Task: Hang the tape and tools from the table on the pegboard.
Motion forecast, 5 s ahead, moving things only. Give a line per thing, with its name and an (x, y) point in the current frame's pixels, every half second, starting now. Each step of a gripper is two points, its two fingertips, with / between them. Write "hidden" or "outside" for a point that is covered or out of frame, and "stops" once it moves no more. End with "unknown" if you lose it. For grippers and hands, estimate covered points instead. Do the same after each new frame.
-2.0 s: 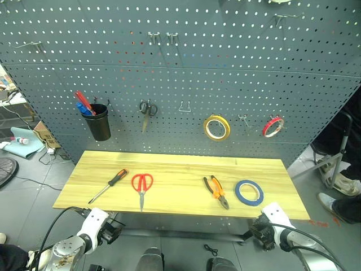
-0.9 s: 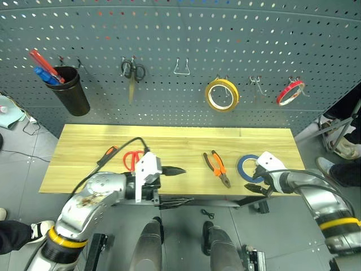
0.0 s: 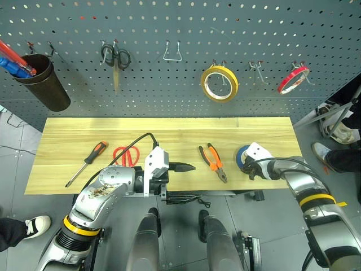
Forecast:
blue tape roll: (250, 159) (270, 104) (261, 83) (255, 79) (259, 78) (266, 78) (269, 80) (273, 81) (270, 79) (265, 78) (265, 79)
orange-handled pliers: (214, 163) (214, 162) (216, 162) (215, 162) (216, 161) (215, 162) (204, 117) (185, 6) (183, 21) (188, 33) (190, 36)
red-handled scissors: (126, 163) (126, 163) (128, 163) (128, 162) (129, 160) (131, 160) stops
black and orange screwdriver: (89, 162) hidden hidden hidden (91, 158) (92, 158) (93, 157) (95, 155) stops
left gripper: (196, 168)/(202, 196) (201, 123)/(212, 142) (194, 104)/(206, 118) (172, 129)/(184, 144) (152, 161)/(164, 178) (150, 160)/(164, 177) (143, 137)/(155, 149) (127, 78)/(134, 78) (127, 77)/(134, 77) (127, 82)/(137, 80) (133, 165)/(107, 165)
right gripper: (242, 170)/(245, 164) (257, 119)/(263, 118) (246, 114)/(265, 103) (229, 141)/(244, 123) (211, 164)/(209, 145) (206, 165)/(206, 149) (194, 122)/(200, 113) (171, 15)/(184, 17) (171, 29)/(184, 37) (168, 47)/(186, 53) (181, 128)/(199, 108)

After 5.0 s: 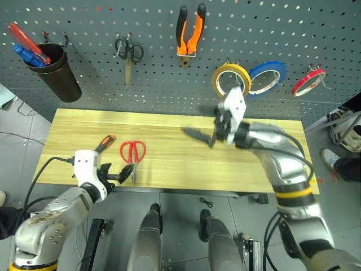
blue tape roll: (265, 79) (268, 77) (268, 74) (267, 72) (266, 72) hidden hidden (269, 73) (268, 73) (265, 72) (271, 67)
orange-handled pliers: (190, 36) (187, 33) (185, 29) (181, 27) (184, 26) (187, 26) (187, 26) (188, 28) (187, 28) (182, 27) (188, 21)
red-handled scissors: (133, 159) (131, 158) (132, 154) (133, 148) (136, 117) (129, 73) (130, 62) (120, 63) (124, 68) (121, 56) (122, 50)
black and orange screwdriver: (96, 154) (94, 154) (92, 153) (90, 154) (90, 154) hidden hidden hidden (91, 152) (91, 152) (91, 148)
left gripper: (133, 165)/(107, 165) (138, 172)/(121, 172) (136, 167)/(127, 167) (132, 162)/(126, 161) (133, 137)/(128, 135) (129, 99)/(123, 97) (130, 90)/(125, 88) (123, 90)/(117, 89) (122, 110)/(113, 109) (109, 142)/(90, 142) (104, 145)/(89, 140)
right gripper: (181, 128)/(199, 108) (183, 162)/(189, 139) (182, 155)/(190, 131) (181, 143)/(190, 117) (175, 94)/(189, 64) (169, 66)/(186, 38) (169, 64)/(187, 35) (168, 67)/(188, 38) (168, 89)/(186, 62) (166, 143)/(178, 120) (162, 142)/(175, 119)

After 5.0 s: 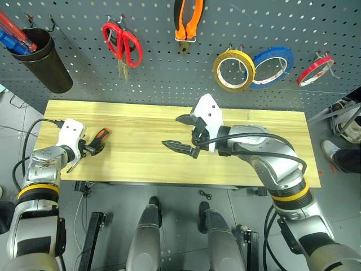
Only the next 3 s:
blue tape roll: (271, 67) (264, 65) (277, 71) (292, 80) (290, 82) (288, 83) (284, 84)
orange-handled pliers: (188, 21) (179, 20) (195, 25) (214, 30) (213, 32) (212, 33) (210, 33)
red-handled scissors: (122, 50) (113, 51) (127, 52) (144, 54) stops
black and orange screwdriver: (91, 148) (94, 153) hidden hidden hidden (74, 34) (73, 34)
left gripper: (104, 145)/(89, 140) (104, 145)/(95, 142) outside outside outside (113, 63)/(8, 25) (136, 112)/(54, 76)
right gripper: (162, 142)/(175, 119) (164, 139)/(178, 117) (159, 77)/(177, 65) (152, 0)/(176, 0) (162, 37)/(181, 29) (180, 84)/(196, 66) (191, 125)/(209, 105)

